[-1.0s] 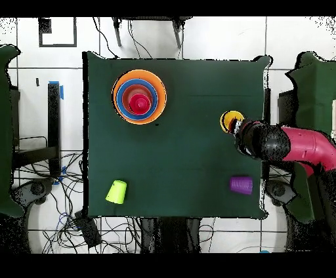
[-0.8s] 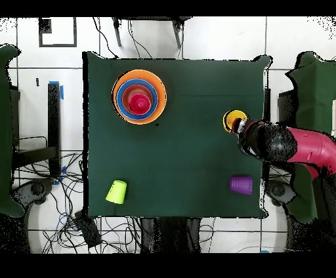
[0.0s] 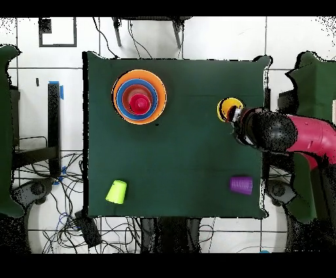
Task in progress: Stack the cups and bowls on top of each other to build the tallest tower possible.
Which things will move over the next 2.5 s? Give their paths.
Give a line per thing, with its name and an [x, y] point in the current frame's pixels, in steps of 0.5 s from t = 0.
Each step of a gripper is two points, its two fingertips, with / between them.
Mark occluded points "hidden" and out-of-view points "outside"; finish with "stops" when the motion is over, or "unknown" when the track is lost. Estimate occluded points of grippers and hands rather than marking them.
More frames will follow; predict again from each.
yellow cup: [230, 110] [220, 100] [204, 90] [180, 83] [157, 71] [148, 67]
gripper: [238, 113]/[238, 113] [229, 101]/[229, 101] [212, 89]/[212, 89] [190, 82]/[190, 82] [166, 69]/[166, 69] [159, 67]/[159, 67]

